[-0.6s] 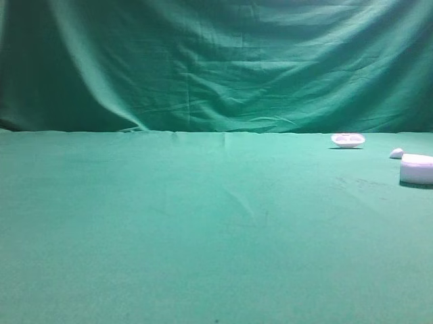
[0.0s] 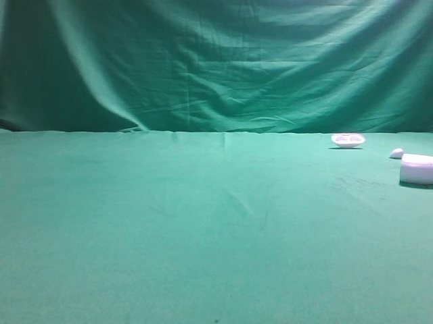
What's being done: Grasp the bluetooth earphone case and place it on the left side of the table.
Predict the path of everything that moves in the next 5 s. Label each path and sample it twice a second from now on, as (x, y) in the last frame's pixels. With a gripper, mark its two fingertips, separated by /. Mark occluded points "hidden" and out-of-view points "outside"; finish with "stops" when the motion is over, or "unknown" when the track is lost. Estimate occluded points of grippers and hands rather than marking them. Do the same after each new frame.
white earphone case: (418, 169) (418, 169) (418, 169) (418, 169) (418, 169) (418, 169) (418, 169) (376, 137) (258, 48) (157, 70) (63, 127)
black robot gripper: outside outside outside outside outside outside (371, 162)/(432, 165) (337, 144)/(392, 146) (235, 51)/(278, 53) (144, 70)/(177, 71) (56, 124)/(81, 125)

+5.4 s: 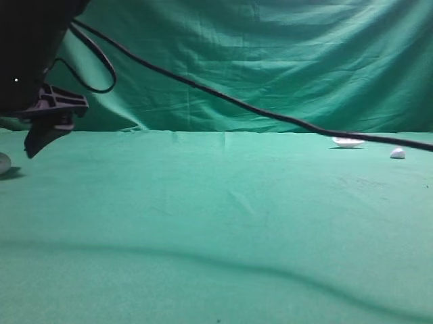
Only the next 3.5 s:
black robot gripper: (0, 156)/(30, 157) (88, 12)/(106, 15) outside outside outside outside outside outside

